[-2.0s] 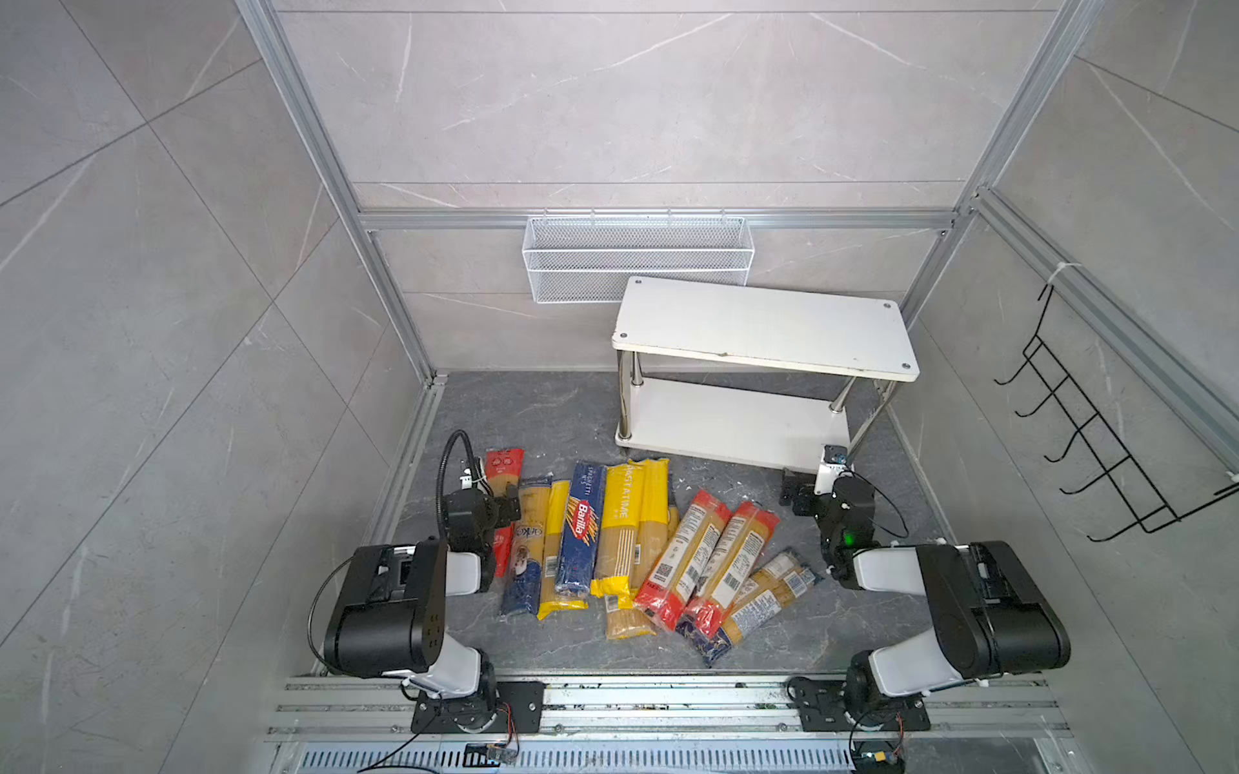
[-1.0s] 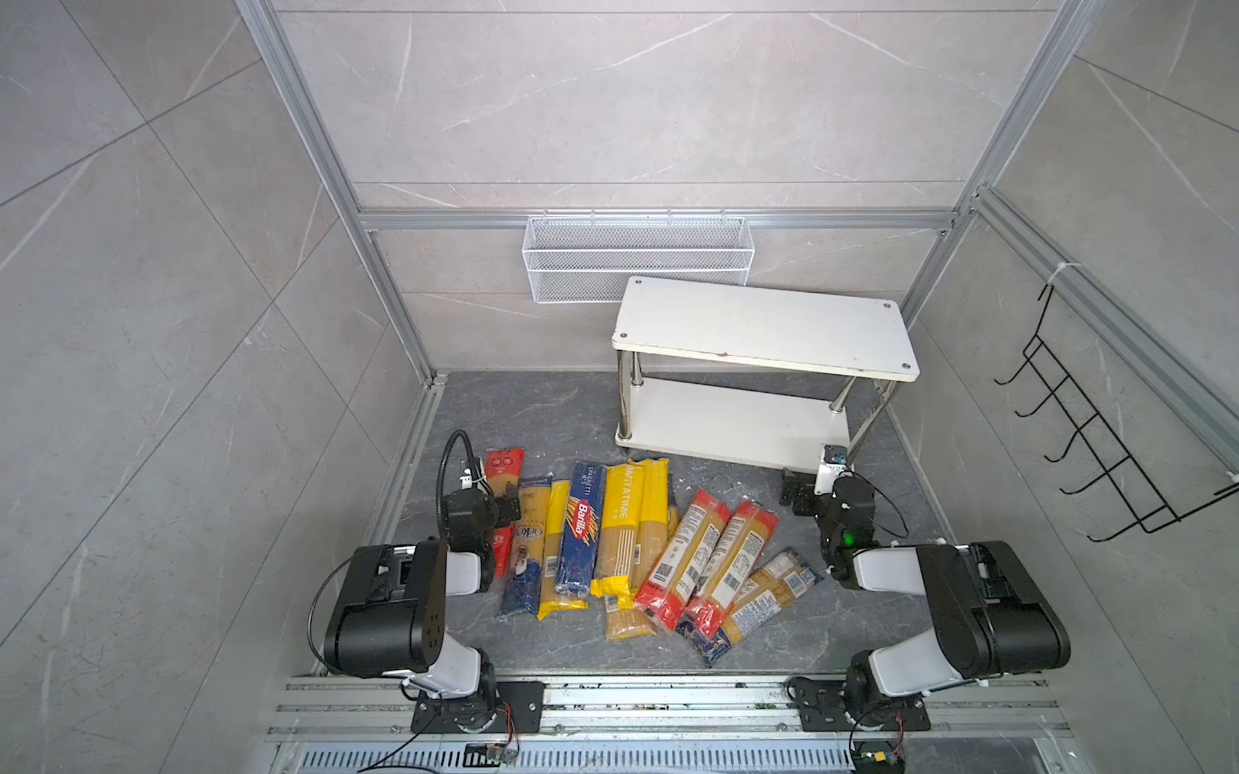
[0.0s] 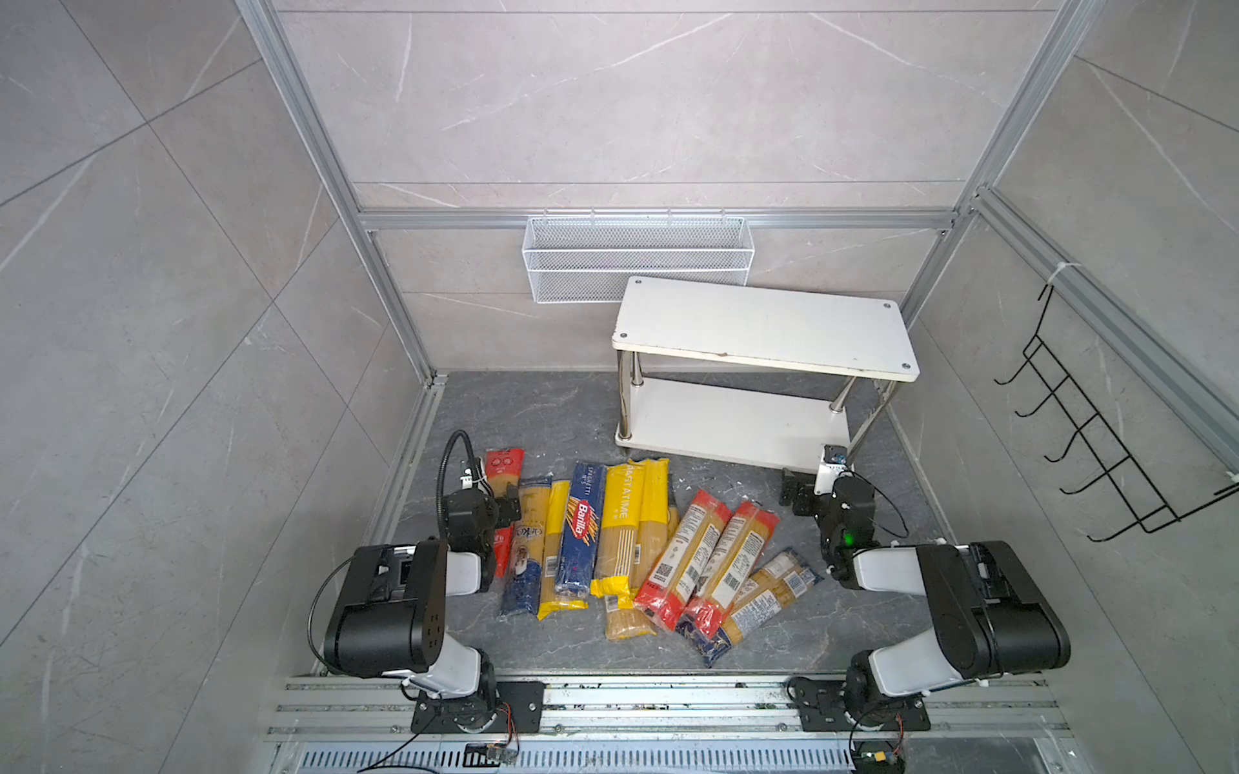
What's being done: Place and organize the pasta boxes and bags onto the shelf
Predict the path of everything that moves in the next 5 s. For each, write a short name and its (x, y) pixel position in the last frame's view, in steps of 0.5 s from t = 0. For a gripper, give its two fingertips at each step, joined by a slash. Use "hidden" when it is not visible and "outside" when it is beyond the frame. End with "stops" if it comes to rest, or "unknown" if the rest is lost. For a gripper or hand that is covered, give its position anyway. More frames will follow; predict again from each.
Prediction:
red-ended spaghetti bag: (681, 559) (681, 559) (681, 559) (681, 559) (681, 559) (681, 559) (686, 557) (693, 554) (697, 526) (724, 458) (805, 375)
left gripper: (441, 515)/(515, 507) (441, 503)/(517, 495) (447, 474)/(527, 468) (490, 490)/(567, 491) (485, 498)/(562, 501) (480, 507)/(558, 511) (478, 508)/(556, 512) (478, 504)/(556, 508) (486, 487)/(568, 494) (498, 476)/(579, 485) (510, 461)/(589, 470)
right gripper: (784, 490)/(858, 499) (786, 480)/(859, 490) (790, 457)/(865, 472) (728, 507)/(792, 542) (698, 525)/(760, 553) (668, 542)/(727, 564) (664, 550)/(713, 566) (676, 551)/(709, 561) (688, 533)/(719, 536) (714, 482)/(752, 476) (787, 403)/(825, 403)

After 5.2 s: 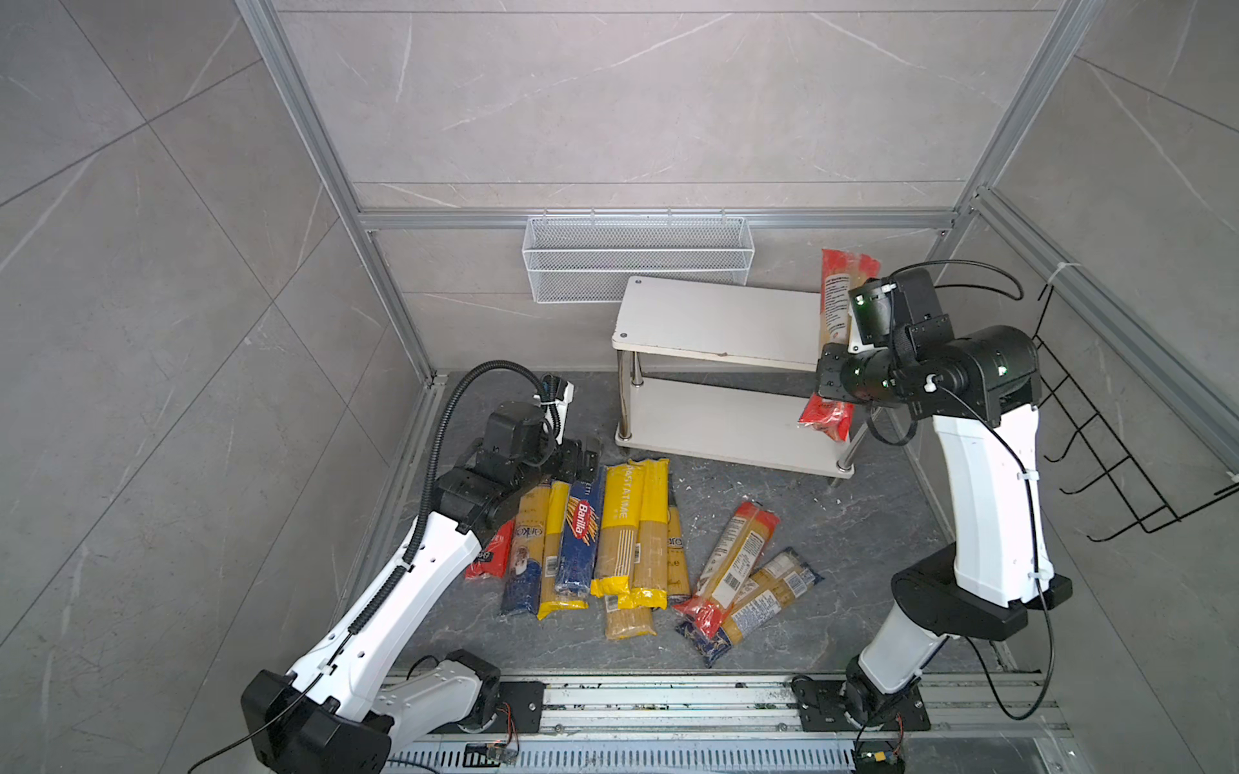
red-ended spaghetti bag: (840, 344) (910, 310) (896, 317) (891, 325) (885, 332) stops
left gripper: (515, 455)/(592, 464) (530, 428)/(606, 439) (536, 424)/(612, 435) (536, 424)/(611, 435) (536, 424)/(610, 435) (519, 446)/(596, 457) (501, 471)/(582, 480) (492, 496)/(574, 504) (488, 506)/(569, 514) (488, 511)/(567, 518) (485, 518)/(564, 527)
right gripper: (819, 372)/(856, 375) (875, 339)/(914, 344) (867, 339)/(906, 342) (856, 331)/(914, 338) (845, 324)/(923, 333) (821, 387)/(907, 397) (795, 456)/(890, 466) (720, 538)/(793, 557) (700, 556)/(763, 579) (693, 557)/(754, 580) (691, 560)/(747, 581)

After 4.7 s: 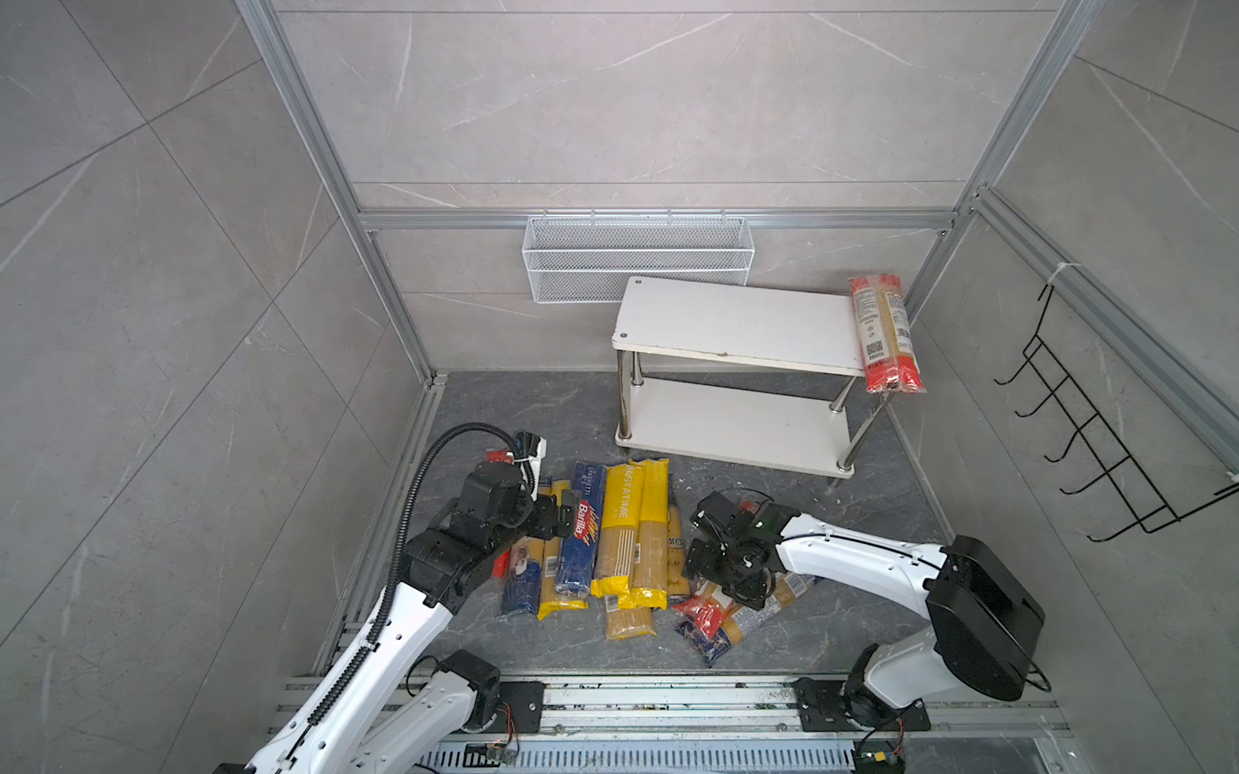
red-ended spaghetti bag: (728, 569) (726, 569) (724, 567) (722, 553) (703, 519) (736, 445) (817, 333) (854, 299) (855, 301) (834, 319) (829, 323)
left gripper: (488, 513)/(567, 521) (482, 522)/(561, 532) (480, 526)/(560, 536) (484, 521)/(563, 530) (488, 511)/(567, 519) (499, 483)/(580, 492) (513, 457)/(591, 468) (521, 444)/(595, 455) stops
right gripper: (689, 559)/(749, 582) (693, 561)/(745, 580) (705, 567)/(736, 579) (709, 559)/(740, 567) (695, 546)/(728, 546) (727, 489)/(764, 486) (794, 385)/(832, 389) (829, 343)/(868, 347) (835, 330)/(874, 334) (831, 318)/(872, 324) (825, 317)/(866, 323)

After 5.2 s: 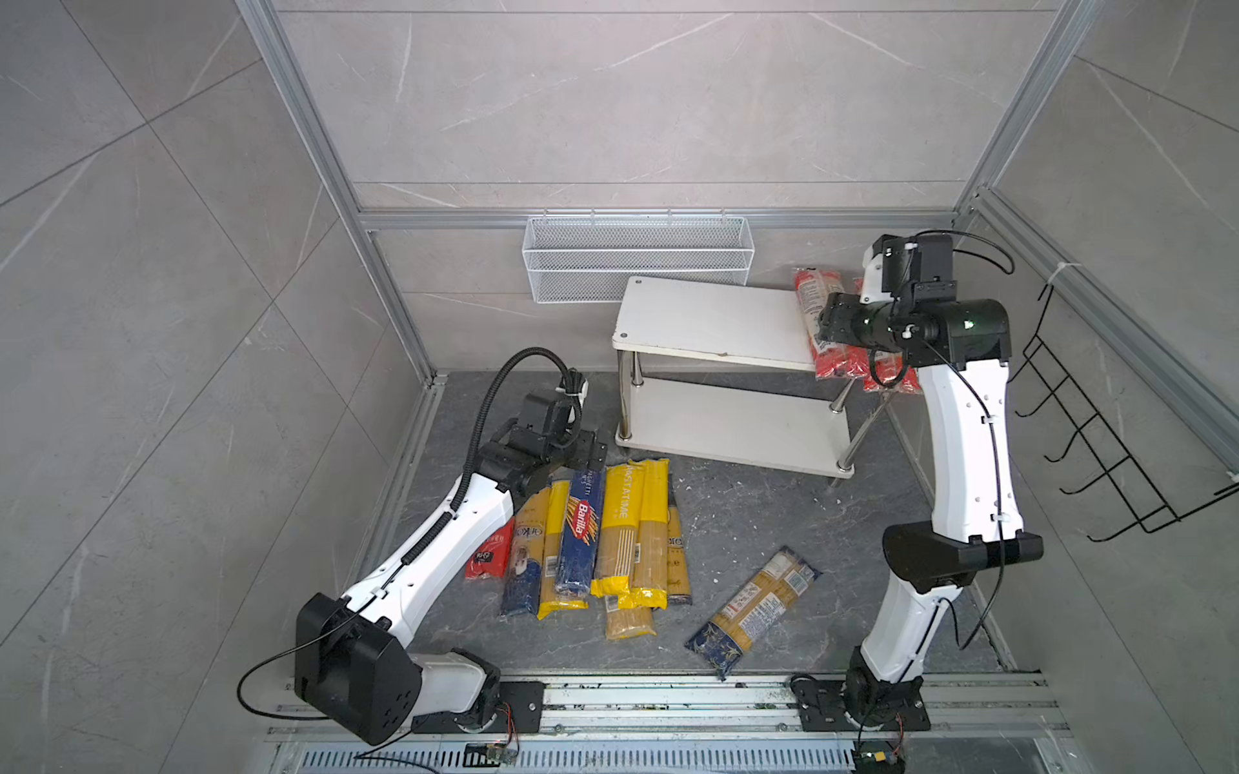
left gripper: (530, 443)/(602, 455) (517, 457)/(592, 468) (514, 459)/(589, 470) (514, 460)/(590, 471) (509, 464)/(587, 476) (505, 478)/(585, 490) (505, 503)/(585, 517) (509, 520)/(588, 534) (516, 529)/(593, 543) (530, 503)/(604, 519) (527, 515)/(598, 532)
right gripper: (823, 317)/(863, 323) (817, 324)/(856, 330) (820, 329)/(858, 335) (818, 335)/(862, 341) (805, 335)/(875, 344) (794, 399)/(883, 408) (760, 469)/(848, 480) (734, 522)/(816, 535) (713, 569)/(789, 585) (718, 590)/(782, 619) (705, 602)/(765, 631)

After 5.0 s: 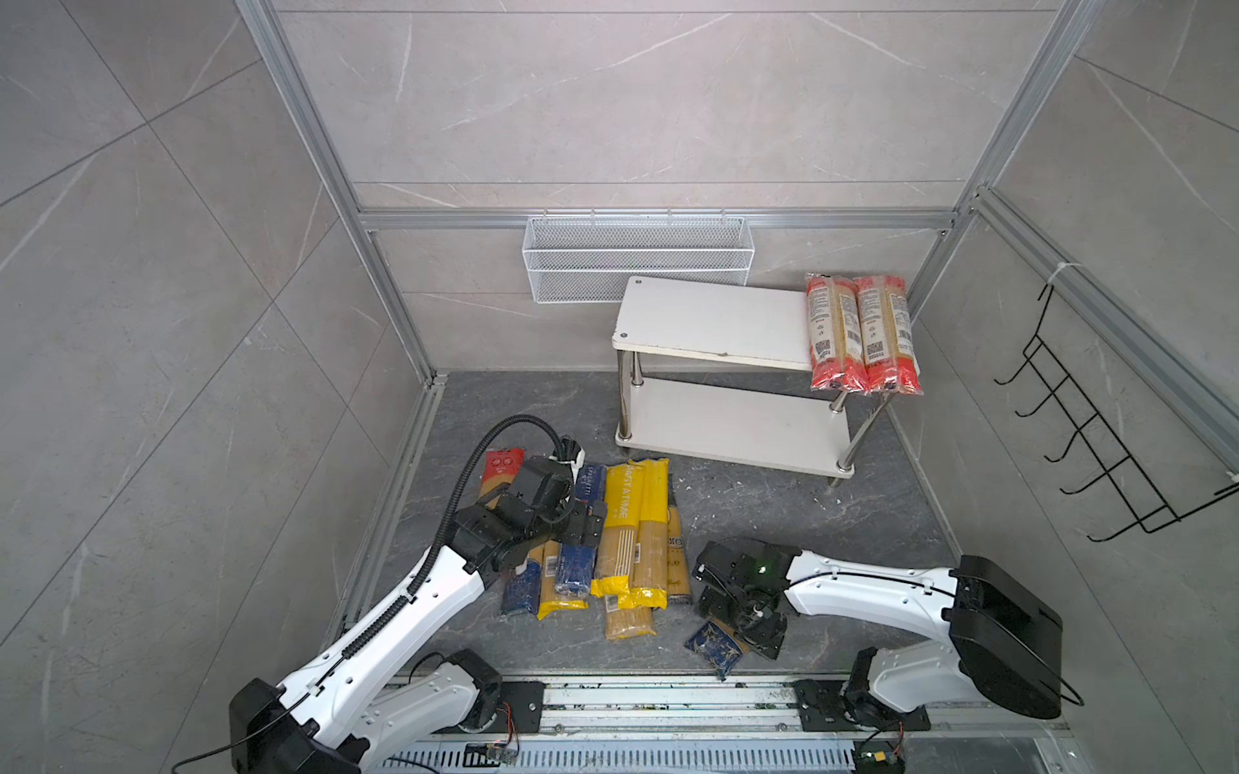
navy-ended clear spaghetti bag: (753, 610) (741, 601) (724, 584) (705, 540) (720, 431) (745, 391) (771, 351) (784, 325) stops
left gripper: (527, 515)/(598, 532) (524, 516)/(595, 533) (526, 510)/(596, 527) (521, 490)/(593, 507) (523, 466)/(596, 479) (520, 455)/(592, 466) (517, 445)/(587, 453) (513, 437)/(583, 443) (510, 439)/(580, 445) (491, 491)/(569, 499) (479, 530)/(558, 538)
right gripper: (705, 602)/(765, 631) (706, 602)/(751, 621) (704, 597)/(737, 606) (692, 573)/(725, 576) (703, 480)/(741, 476) (730, 423)/(769, 422) (758, 365)/(797, 367) (773, 318)/(822, 325) (772, 315)/(839, 324) (704, 423)/(784, 424) (644, 498)/(713, 496)

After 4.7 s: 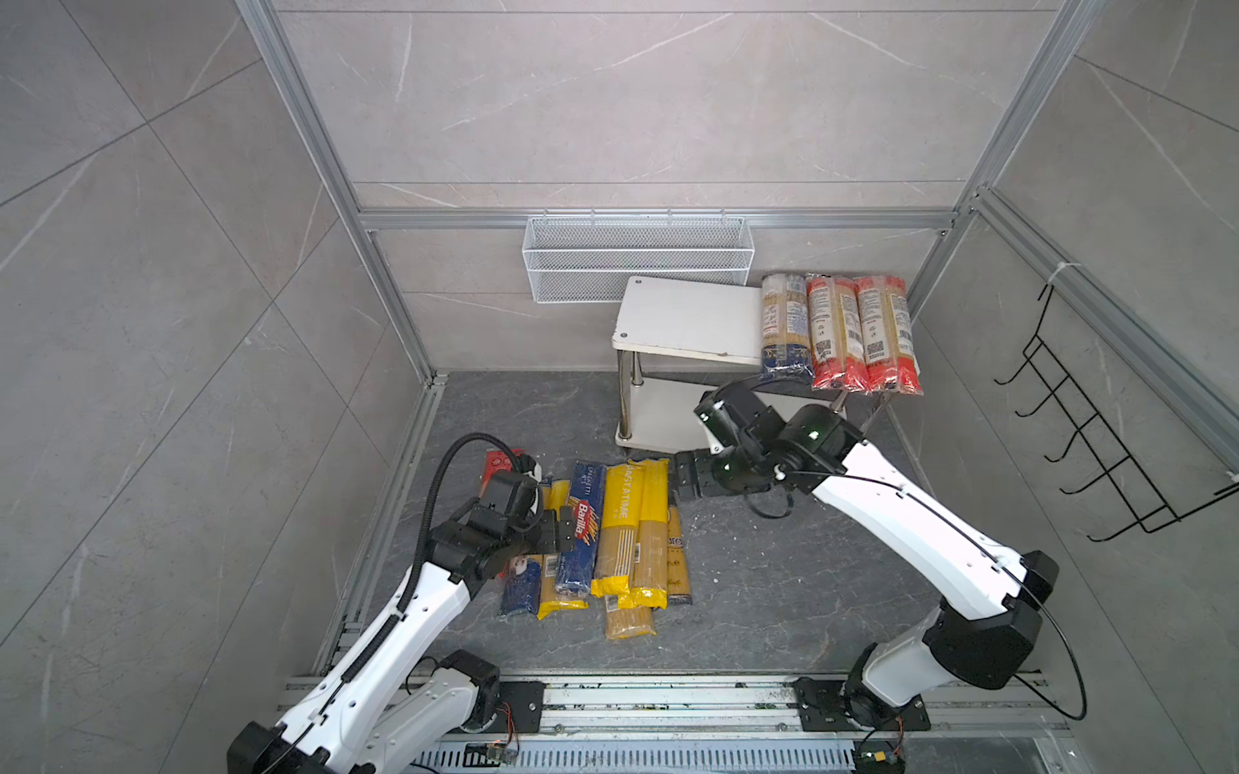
yellow spaghetti bag: (618, 530) (616, 530) (615, 530) (611, 533) (625, 517) (641, 464) (728, 337) (742, 322) (742, 324) stops
left gripper: (490, 522)/(569, 530) (472, 536)/(551, 544) (459, 546)/(538, 553) (459, 542)/(539, 550) (464, 526)/(547, 533) (478, 493)/(560, 501) (496, 461)/(575, 468) (507, 447)/(584, 454) (512, 443)/(588, 449) (514, 446)/(589, 454) (536, 469)/(608, 481)
right gripper: (676, 476)/(751, 474) (623, 513)/(687, 511) (586, 541)/(638, 538) (593, 544)/(630, 541) (616, 533)/(647, 528) (645, 499)/(676, 491) (714, 381)/(751, 383) (729, 358)/(763, 363) (728, 334)/(771, 343) (733, 315)/(791, 328) (755, 351)/(828, 364)

